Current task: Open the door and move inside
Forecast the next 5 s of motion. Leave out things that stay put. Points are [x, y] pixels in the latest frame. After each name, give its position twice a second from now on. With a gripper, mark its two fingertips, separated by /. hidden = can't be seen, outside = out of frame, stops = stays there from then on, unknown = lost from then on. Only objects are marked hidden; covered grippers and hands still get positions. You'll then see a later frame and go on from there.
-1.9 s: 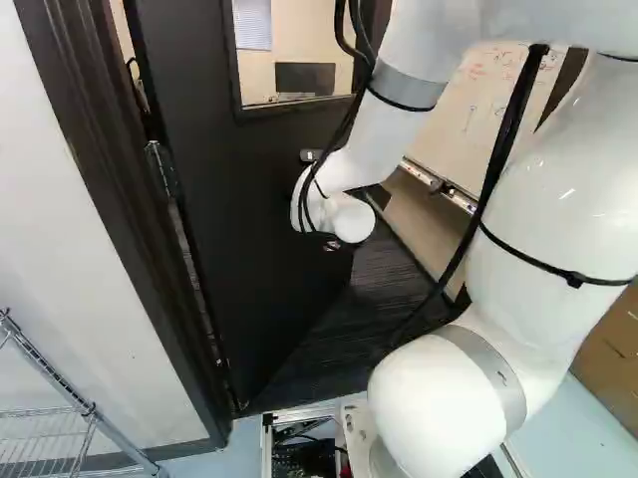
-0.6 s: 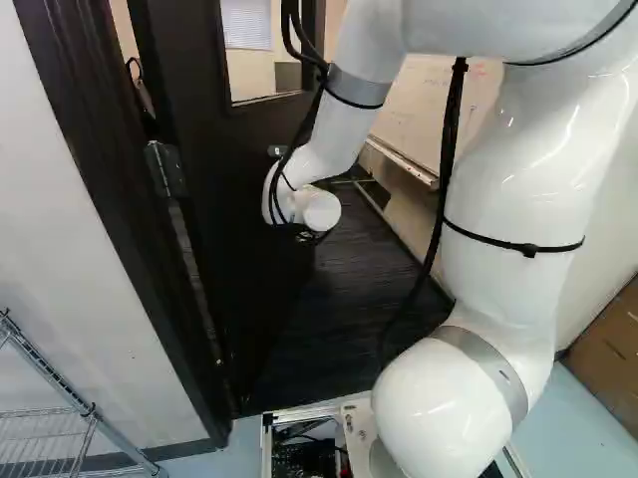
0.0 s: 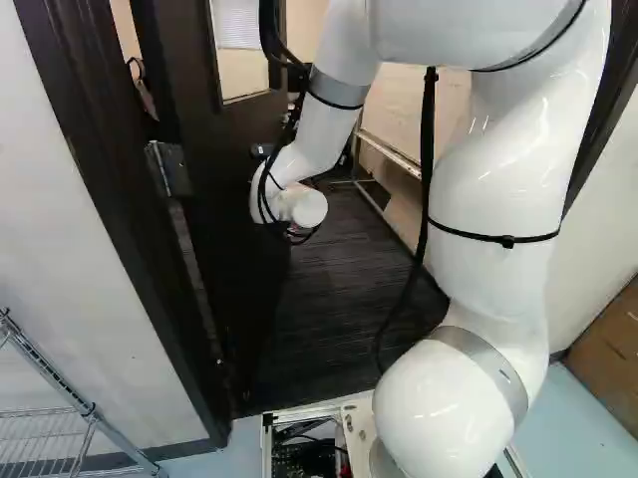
dark door with window and silver handle: [223, 167] [212, 167] [205, 167] [198, 168] [189, 169] stops
robot's right gripper: [248, 183]/[287, 181] [238, 182]/[277, 177] [228, 181]/[267, 174] [218, 180]/[257, 172] [219, 180]/[258, 171] [234, 177]/[272, 170] [246, 178]/[284, 171] [254, 179]/[292, 173] [272, 183]/[311, 178] [299, 194]/[339, 190] [319, 207]/[361, 204]

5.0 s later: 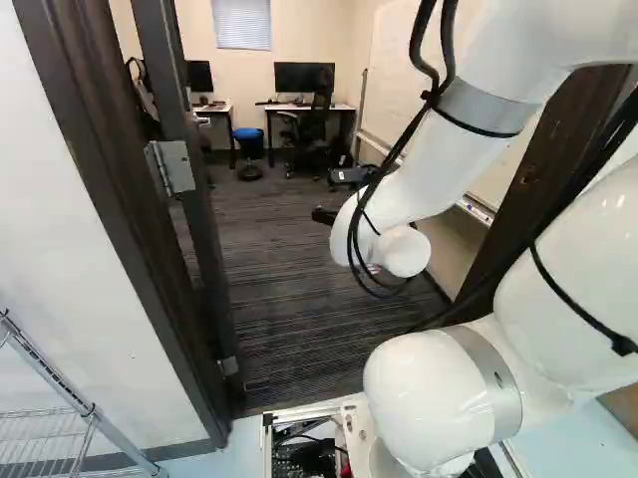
dark door with window and silver handle: [186, 169] [186, 169] [186, 169] [186, 169] [178, 174] [154, 187] [121, 212] [97, 236] [93, 247] [88, 257] [83, 266]
robot's right gripper: [319, 207]/[361, 204] [329, 215]/[372, 213] stops

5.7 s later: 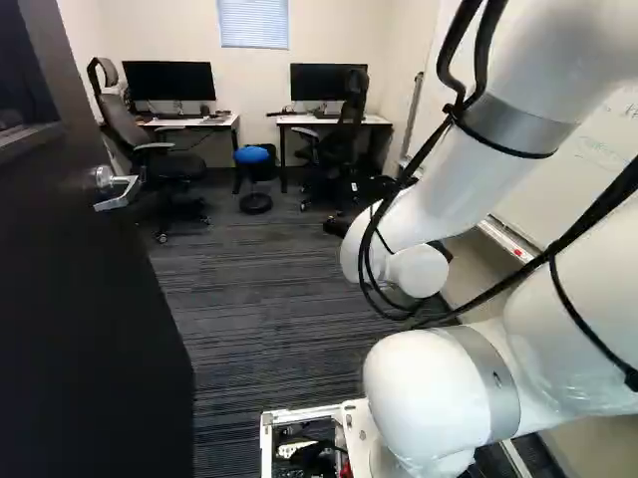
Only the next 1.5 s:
dark door with window and silver handle: [76, 279] [69, 313] [62, 359] [57, 398]

